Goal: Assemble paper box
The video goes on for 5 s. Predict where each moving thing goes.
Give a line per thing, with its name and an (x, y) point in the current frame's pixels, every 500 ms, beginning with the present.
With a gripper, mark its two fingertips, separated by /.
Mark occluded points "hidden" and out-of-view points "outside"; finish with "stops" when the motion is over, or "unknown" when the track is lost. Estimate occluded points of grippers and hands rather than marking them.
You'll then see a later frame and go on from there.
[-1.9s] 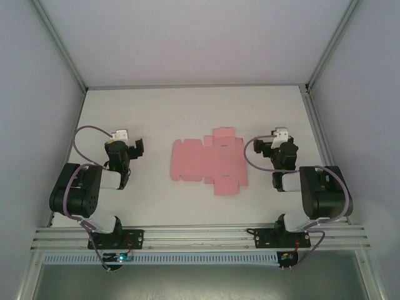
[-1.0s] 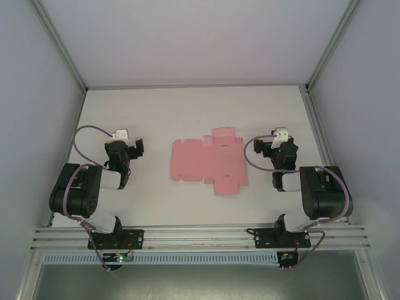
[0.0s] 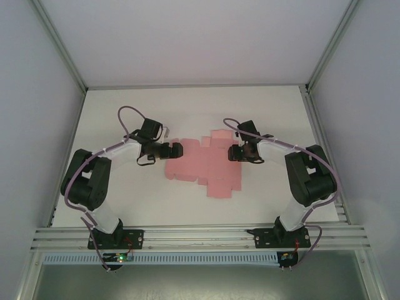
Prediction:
pink paper box: (207, 163) (208, 160) (208, 149) (206, 141) (204, 134) (205, 157) (204, 170) (202, 170) (202, 169) (203, 166) (203, 164)
robot's left gripper: (163, 154)/(181, 152) (178, 155)/(184, 153) (183, 138)/(184, 138) (177, 132)/(177, 132) (155, 137)/(168, 136) (143, 144)/(164, 139) (153, 130)/(172, 124) (168, 138)/(185, 136) (175, 140)/(193, 141) (156, 142)/(176, 140) (158, 155)/(177, 153)
robot's right gripper: (232, 154)/(241, 154) (232, 154)/(242, 154) (235, 143)/(246, 145) (239, 141)/(244, 138) (236, 142)/(236, 142) (225, 147)/(225, 147) (219, 150)/(219, 150) (217, 141)/(217, 141) (217, 142)/(217, 142) (225, 139)/(225, 139) (225, 140)/(225, 140)

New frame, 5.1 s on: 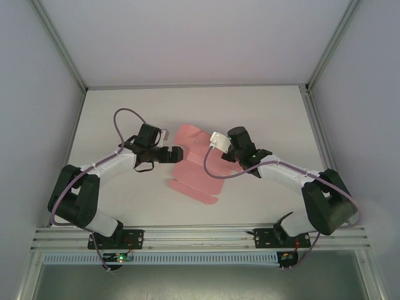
pink paper box: (202, 163) (203, 163) (208, 163) (207, 166) (208, 168) (209, 169) (208, 168) (207, 167) (205, 165) (203, 164) (204, 159)
robot's left gripper: (162, 155)/(181, 154) (171, 153)/(189, 154) (146, 145)/(168, 143) (146, 148)/(164, 142) (171, 148)/(180, 148) (183, 153)/(191, 157) (190, 155)/(196, 158) (191, 147)/(191, 147) (189, 145)/(189, 145) (190, 145)/(191, 145) (189, 140)/(190, 140)
robot's right gripper: (225, 140)/(225, 140) (223, 141)/(223, 140) (219, 139)/(219, 139) (215, 142)/(215, 142) (217, 144)/(217, 144) (219, 145)/(219, 145) (218, 146)/(218, 145) (218, 145)/(218, 145) (215, 144)/(215, 144) (213, 144)/(224, 126) (245, 126)/(269, 117)

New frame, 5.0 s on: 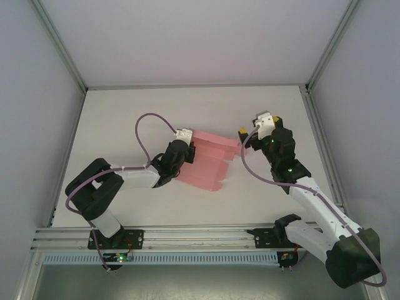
pink paper box: (204, 159) (201, 160) (200, 160) (201, 158) (203, 156) (204, 153) (202, 149) (201, 149) (202, 151) (201, 152) (197, 149)
robot's left gripper: (189, 139)/(190, 140) (187, 141)/(187, 142) (185, 141)/(186, 141) (185, 140)/(186, 140) (187, 140)/(187, 141) (187, 136)/(188, 136) (185, 133)/(186, 133) (182, 133)/(183, 133) (186, 135)/(186, 136) (185, 135)/(186, 135) (180, 134)/(180, 134)
robot's right gripper: (244, 126)/(269, 117) (242, 137)/(264, 129) (235, 135)/(255, 127) (229, 141)/(248, 131) (223, 147)/(240, 135) (226, 134)/(247, 125) (236, 146)/(257, 137) (237, 144)/(258, 135) (228, 139)/(246, 129) (217, 136)/(237, 125) (255, 124)/(276, 119)

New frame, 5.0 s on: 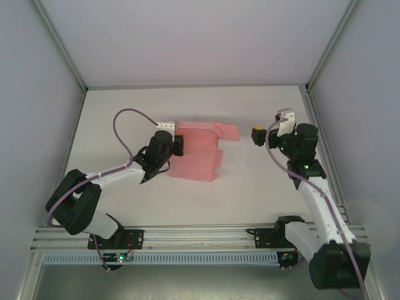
pink paper box: (197, 149) (195, 152) (188, 156) (187, 155) (188, 148) (189, 138) (189, 134) (190, 134) (193, 142) (193, 147) (196, 142)
robot's left gripper: (180, 134)/(180, 134) (181, 135)/(182, 135) (179, 136)/(179, 136) (178, 137)/(178, 137) (174, 134)/(175, 134) (168, 127)/(169, 127) (167, 122)/(167, 121) (172, 119)/(173, 119) (176, 129)/(177, 128) (180, 130)/(181, 130) (181, 130)/(181, 130)
robot's right gripper: (255, 125)/(276, 119) (223, 138)/(231, 129) (210, 146)/(218, 136) (210, 153)/(218, 141) (208, 154)/(220, 142) (214, 139)/(226, 134) (211, 130)/(211, 130) (214, 133)/(215, 133) (243, 120)/(258, 115) (213, 145)/(220, 133) (209, 128)/(218, 122)

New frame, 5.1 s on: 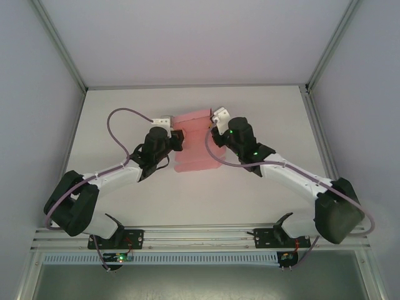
pink paper box: (197, 141) (200, 135) (201, 132) (196, 139) (186, 147) (183, 152) (188, 156) (193, 158) (189, 159) (187, 160) (189, 163)
robot's left gripper: (181, 130)/(181, 130) (180, 129)/(181, 129) (178, 129)/(179, 129) (175, 127)/(176, 127) (188, 123)/(188, 123) (204, 146)/(203, 146) (216, 161)/(206, 163) (232, 142)/(218, 161) (149, 124)/(172, 132) (130, 149)/(153, 144) (137, 135)/(159, 132)
robot's right gripper: (213, 122)/(217, 119) (221, 112)/(222, 112) (216, 110)/(220, 109) (207, 122)/(229, 108) (252, 120)/(276, 117) (263, 131)/(286, 132) (264, 133)/(285, 136) (257, 134)/(278, 134) (218, 152)/(230, 150) (210, 160)/(219, 159) (213, 157)/(223, 156)

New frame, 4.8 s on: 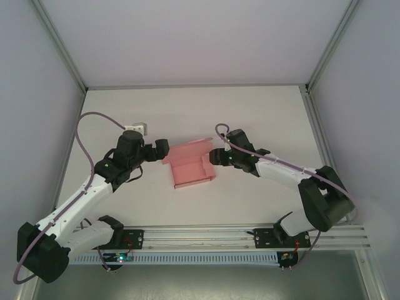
pink paper box: (189, 163) (188, 163) (189, 163) (197, 160) (183, 147) (176, 144) (185, 142) (200, 148) (204, 152) stops
robot's left gripper: (142, 144)/(164, 141) (109, 147)/(132, 136) (137, 177)/(155, 168) (143, 172)/(160, 164) (169, 148)/(184, 143) (172, 139)/(188, 136) (167, 144)/(186, 141) (153, 146)/(174, 142) (147, 147)/(168, 145) (162, 143)/(181, 148) (179, 139)/(188, 144)
robot's right gripper: (211, 154)/(222, 153) (211, 162)/(220, 162) (203, 168)/(210, 168) (212, 166)/(213, 166) (190, 140)/(191, 140) (189, 135)/(190, 135) (194, 137)/(195, 137) (221, 143)/(222, 143) (219, 160)/(225, 159) (222, 144)/(237, 139) (220, 132)/(229, 121)

